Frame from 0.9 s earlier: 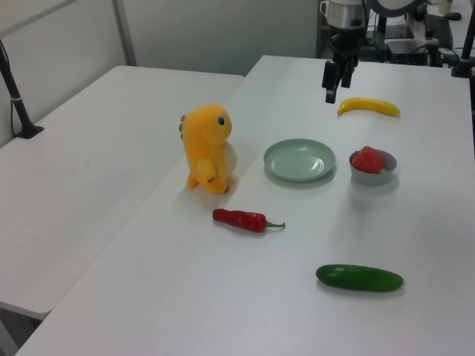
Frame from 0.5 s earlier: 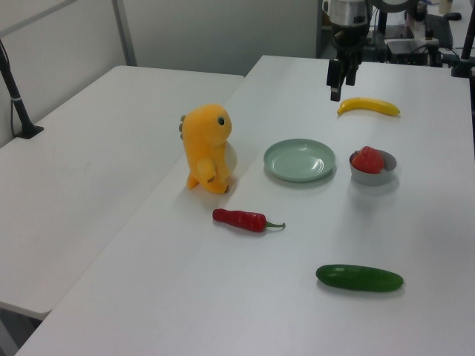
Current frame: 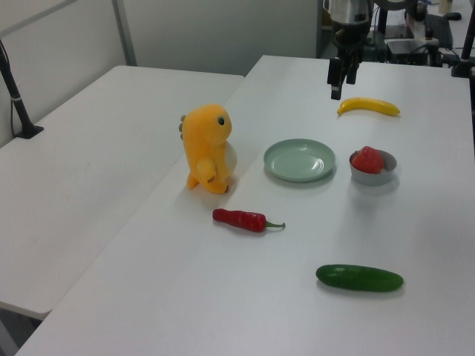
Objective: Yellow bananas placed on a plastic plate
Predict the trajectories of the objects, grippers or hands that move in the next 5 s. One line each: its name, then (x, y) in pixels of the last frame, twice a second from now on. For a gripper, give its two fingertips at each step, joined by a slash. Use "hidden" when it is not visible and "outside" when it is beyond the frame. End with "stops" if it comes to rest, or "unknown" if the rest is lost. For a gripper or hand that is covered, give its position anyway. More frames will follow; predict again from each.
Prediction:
yellow banana: (369, 105) (369, 105) (369, 105) (369, 105) (369, 105) (369, 105) (369, 105) (363, 100) (344, 96) (311, 108) (288, 129)
gripper: (350, 85)/(336, 100) (353, 74)/(337, 87) (375, 62)/(359, 76) (383, 77)/(370, 92) (385, 88)/(373, 104) (385, 96)/(374, 113) (387, 100)/(378, 114) (380, 104)/(376, 109) (359, 99)/(355, 104) (325, 111)/(321, 116) (300, 131)/(296, 137)

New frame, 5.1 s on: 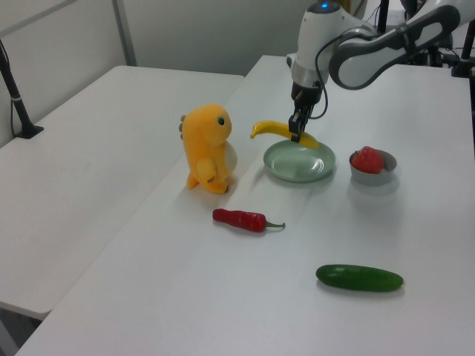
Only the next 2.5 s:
yellow banana: (285, 132) (295, 155) (299, 156) stops
gripper: (299, 136)/(295, 141) (305, 144)/(298, 155) (315, 134)/(304, 152) (330, 90)/(313, 102) (345, 91)/(328, 104) (348, 96)/(332, 110)

